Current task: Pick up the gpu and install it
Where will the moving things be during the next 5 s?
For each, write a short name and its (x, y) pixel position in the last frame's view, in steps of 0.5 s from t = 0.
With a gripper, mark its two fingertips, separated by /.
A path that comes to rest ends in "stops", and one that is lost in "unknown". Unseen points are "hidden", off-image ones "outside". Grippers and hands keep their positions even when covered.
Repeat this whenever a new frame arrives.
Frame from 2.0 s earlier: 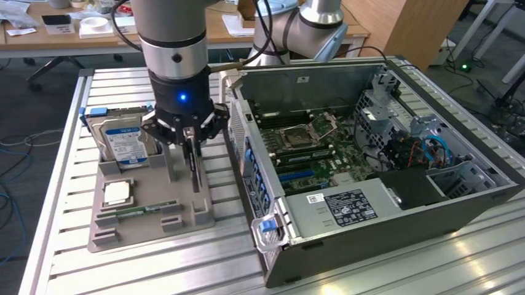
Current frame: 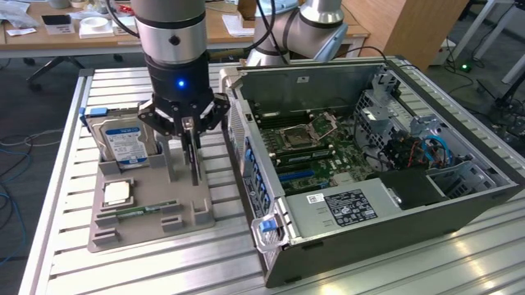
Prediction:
graphics card: (192, 152) (191, 149) (191, 147) (191, 145) (191, 141) (190, 136) (190, 131) (189, 126) (189, 121) (188, 116) (188, 111)
gripper: (196, 145)/(186, 146) (196, 142)/(186, 143) (195, 141)/(186, 142) (195, 138)/(185, 140) (195, 134)/(185, 136) (194, 130)/(184, 131) (194, 125)/(184, 126) (193, 119)/(183, 120) (193, 113)/(182, 114) stops

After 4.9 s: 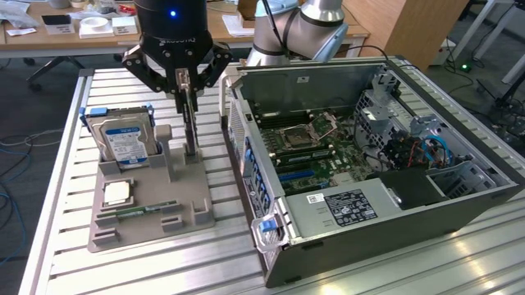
graphics card: (188, 111) (188, 111) (188, 111) (188, 111) (187, 108) (187, 105) (186, 100) (186, 96) (186, 91) stops
gripper: (192, 109)/(182, 110) (192, 109)/(182, 110) (192, 109)/(182, 110) (192, 109)/(182, 110) (192, 105)/(181, 106) (192, 103)/(181, 104) (191, 97)/(180, 98) (191, 91)/(179, 92) (190, 88)/(179, 89) stops

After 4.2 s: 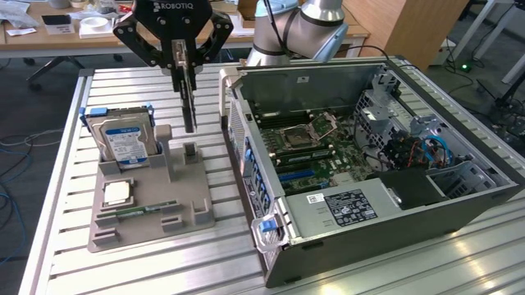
graphics card: (185, 89) (185, 89) (185, 88) (185, 87) (185, 86) (186, 86) (189, 85) (193, 85) (198, 84) (203, 84) (208, 84)
gripper: (190, 88)/(179, 89) (190, 88)/(179, 89) (190, 86)/(178, 86) (190, 85)/(178, 86) (190, 85)/(178, 86) (192, 85)/(180, 86) (194, 85)/(182, 86) (198, 85)/(186, 86) (203, 84)/(191, 85) (207, 84)/(196, 85) (212, 83)/(201, 84)

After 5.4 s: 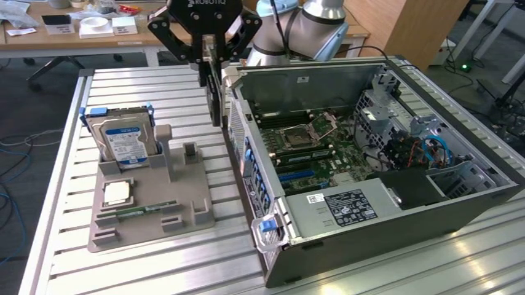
graphics card: (212, 84) (218, 83) (224, 83) (230, 82) (235, 81) (241, 81) (247, 80) (252, 80) (257, 79) (262, 78) (267, 78)
gripper: (216, 83)/(205, 84) (222, 82)/(210, 83) (227, 82)/(216, 83) (233, 81)/(222, 82) (238, 80)/(228, 81) (244, 80)/(233, 81) (249, 79)/(238, 80) (253, 78)/(243, 79) (258, 78)/(247, 78) (262, 77)/(252, 78) (268, 76)/(258, 77)

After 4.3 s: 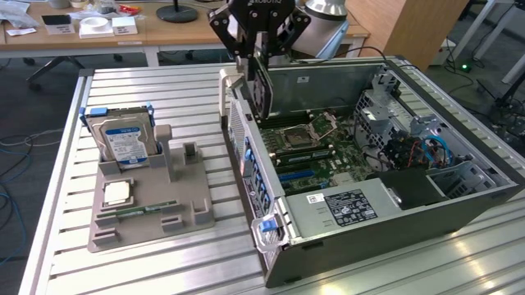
graphics card: (260, 79) (265, 78) (272, 78) (277, 77) (283, 77) (290, 76) (294, 76) (298, 76) (303, 75) (308, 75) (313, 74)
gripper: (261, 77)/(250, 78) (265, 76)/(255, 77) (272, 76)/(262, 76) (278, 75)/(268, 75) (284, 74)/(274, 75) (289, 73)/(279, 74) (294, 73)/(284, 74) (297, 72)/(288, 73) (301, 72)/(292, 73) (306, 71)/(297, 72) (310, 71)/(301, 72)

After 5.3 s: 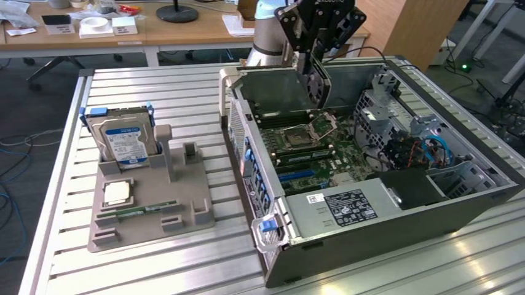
graphics card: (315, 74) (319, 74) (321, 74) (322, 74) (324, 73) (326, 73) (328, 73) (329, 73) (330, 73) (335, 73) (341, 72)
gripper: (312, 71)/(303, 71) (317, 70)/(308, 71) (318, 70)/(309, 71) (318, 70)/(310, 71) (321, 70)/(312, 70) (324, 70)/(315, 70) (324, 70)/(316, 70) (324, 70)/(316, 70) (328, 69)/(319, 70) (336, 69)/(327, 69) (343, 68)/(335, 69)

